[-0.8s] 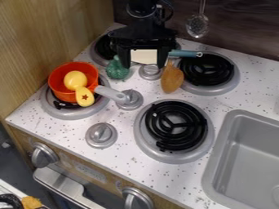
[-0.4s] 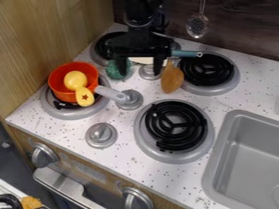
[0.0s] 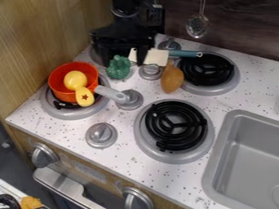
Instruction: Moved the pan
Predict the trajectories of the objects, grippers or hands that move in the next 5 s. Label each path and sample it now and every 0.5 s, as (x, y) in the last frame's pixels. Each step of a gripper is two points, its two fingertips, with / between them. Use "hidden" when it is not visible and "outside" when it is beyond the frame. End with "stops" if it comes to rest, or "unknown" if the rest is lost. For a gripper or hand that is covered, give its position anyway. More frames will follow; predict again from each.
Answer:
orange pan with gray handle: (79, 84) (79, 84) (79, 84) (79, 84) (79, 84) (79, 84) (81, 83) (85, 85) (97, 89) (115, 96) (123, 107)
yellow toy spoon: (79, 87) (79, 87) (79, 87) (79, 87) (79, 88) (80, 88) (81, 87) (85, 89) (99, 93) (117, 100) (126, 112)
black robot gripper: (106, 67)/(139, 65) (91, 62)/(122, 60) (88, 69)/(117, 64) (87, 76)/(115, 68) (87, 80)/(114, 71) (90, 82)/(113, 73) (93, 80)/(105, 76) (99, 81)/(106, 79) (110, 84)/(117, 81) (126, 90)/(133, 86) (133, 99)/(140, 94)

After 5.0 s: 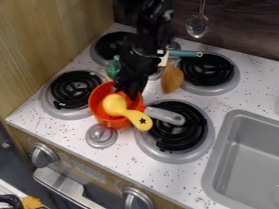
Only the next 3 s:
orange pan with gray handle: (123, 107) (128, 105) (131, 107) stops
yellow toy spoon: (126, 112) (132, 110) (135, 112) (135, 114) stops
black robot gripper: (133, 99)/(140, 94) (137, 98)/(144, 92) (138, 100)/(147, 95) (136, 103)/(150, 96) (132, 100)/(151, 90) (128, 93)/(151, 82) (121, 79)/(150, 70)

